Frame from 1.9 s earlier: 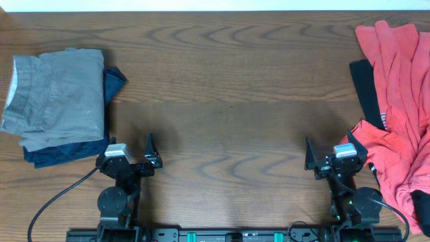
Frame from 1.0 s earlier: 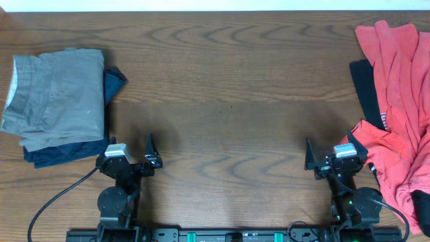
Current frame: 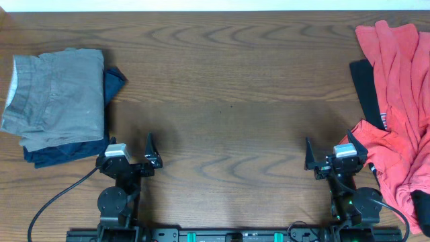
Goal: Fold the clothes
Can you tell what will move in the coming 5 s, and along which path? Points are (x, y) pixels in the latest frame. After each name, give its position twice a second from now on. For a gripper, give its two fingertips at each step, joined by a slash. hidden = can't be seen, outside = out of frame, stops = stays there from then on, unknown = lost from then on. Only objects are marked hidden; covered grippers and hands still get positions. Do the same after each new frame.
red soccer T-shirt: (401, 118) (401, 118) (401, 118) (401, 118) (401, 118) (401, 118) (401, 118) (400, 117) (398, 113) (382, 111) (352, 118)
black garment with white logo: (396, 143) (396, 143) (396, 143) (396, 143) (396, 143) (396, 143) (396, 143) (396, 143) (396, 143) (394, 146) (382, 150)
robot's left gripper: (117, 138)/(150, 134) (117, 137)/(151, 134) (128, 142)/(161, 141) (128, 142)/(161, 139) (131, 143)/(164, 140) stops
robot's right gripper: (308, 138)/(346, 131) (308, 138)/(345, 132) (309, 141)/(344, 139) (311, 136)/(347, 135) (317, 133)/(352, 137) (337, 151)/(364, 159) (337, 149)/(361, 157) (343, 154)/(345, 155) (364, 95)/(364, 95) (287, 80)/(287, 80) (204, 97)/(210, 93)

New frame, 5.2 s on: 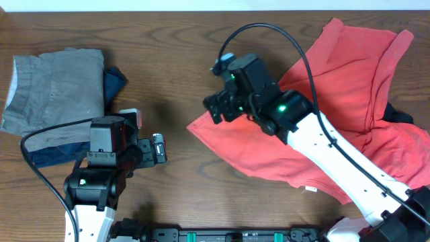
red soccer T-shirt: (337, 122) (332, 124) (329, 124) (329, 124) (312, 114) (241, 80) (238, 85) (236, 87) (228, 95) (218, 99) (220, 98)
black garment with white logo: (376, 151) (372, 151) (370, 151) (370, 151) (367, 150) (355, 147) (355, 147) (355, 147) (355, 148) (355, 151) (362, 153)
robot's left gripper: (131, 143)/(164, 140) (153, 136)/(182, 130) (201, 157)/(228, 146) (244, 160)/(257, 156) (217, 104)/(217, 104) (134, 92)/(150, 69) (191, 139)/(215, 123) (223, 149)/(227, 147) (191, 180)/(192, 180) (160, 162)/(160, 161) (160, 162)/(161, 161)
robot's right gripper: (208, 100)/(238, 85) (293, 103)/(330, 108) (320, 106)/(356, 118) (320, 106)/(356, 118) (327, 106)/(362, 119) (334, 108)/(370, 121) (330, 118)/(365, 130) (328, 119)/(363, 132) (322, 119)/(344, 125) (299, 122)/(299, 122) (305, 104)/(305, 104)

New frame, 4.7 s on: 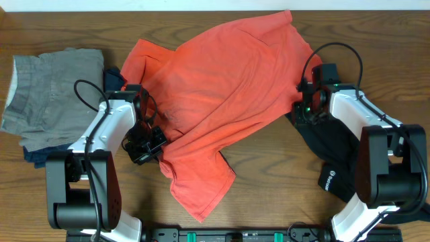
red soccer T-shirt: (216, 98) (223, 98) stops
black garment with white logo: (355, 152) (367, 154) (386, 151) (390, 151) (390, 151) (396, 148) (404, 144) (404, 144) (404, 144) (404, 144) (407, 151)
robot's right gripper: (296, 119)/(296, 119) (341, 103)/(341, 103) outside (381, 123)/(381, 123) (358, 163)/(358, 163) (386, 155)/(387, 155) outside (395, 82)/(397, 83) (370, 92)/(376, 94) (369, 98)/(375, 99) (407, 115)/(415, 120)

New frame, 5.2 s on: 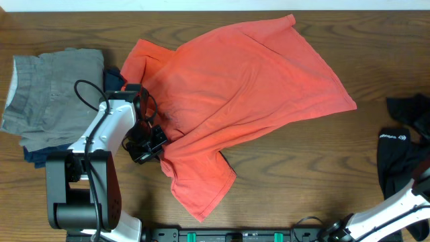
robot's left gripper: (161, 160)/(162, 160) (161, 159)/(162, 158) (125, 144)/(142, 133) (124, 171)/(152, 154) (138, 174)/(162, 160) (142, 157)/(164, 143) (149, 154)/(161, 146) (159, 164)/(159, 163) (154, 161)/(154, 160) stops
robot's right gripper: (429, 131)/outside (399, 92)/(412, 101) (372, 97)/(387, 104) (356, 106)/(372, 112) (356, 106)/(372, 113) (356, 106)/(372, 113) (356, 107)/(372, 113) (355, 108)/(372, 115) (340, 127)/(354, 135) (329, 117)/(337, 121) (329, 136)/(329, 136)

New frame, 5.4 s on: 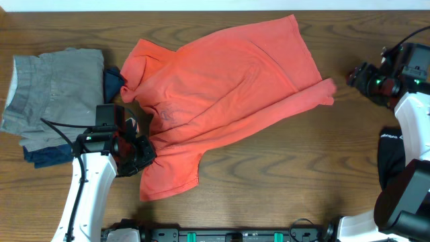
red soccer T-shirt: (216, 97) (216, 97) (216, 97) (216, 97) (216, 97) (216, 97) (216, 97) (216, 97) (218, 98) (224, 102) (228, 106)
robot's right gripper: (347, 75)/(364, 87) (342, 101)/(354, 108) (331, 92)/(342, 99) (324, 89)/(333, 97) (327, 85)/(334, 91) (330, 88)/(338, 96) (327, 87)/(335, 93) (327, 88)/(333, 93) (330, 90)/(330, 90) (354, 100)/(354, 100) (362, 139)/(362, 139)

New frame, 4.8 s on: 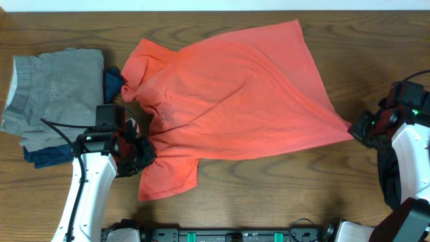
red soccer T-shirt: (227, 105) (230, 108) (230, 108) (230, 108) (230, 108) (233, 102) (239, 92) (255, 102) (251, 115) (241, 82) (239, 24)
robot's left gripper: (152, 159)/(153, 158) (152, 159)/(153, 159) (152, 159)/(153, 159) (152, 159)/(153, 159) (152, 159)/(153, 159) (152, 161)/(153, 161) (135, 116)/(136, 116) (84, 76)/(85, 76) (66, 60)/(67, 60) (119, 6)/(120, 5) outside
robot's right gripper: (358, 135)/(358, 135) (352, 139)/(371, 152) (342, 145)/(365, 161) (343, 142)/(356, 151) (344, 147)/(346, 148) (341, 153)/(341, 153) (387, 104)/(387, 104) outside outside (415, 7)/(415, 7) outside

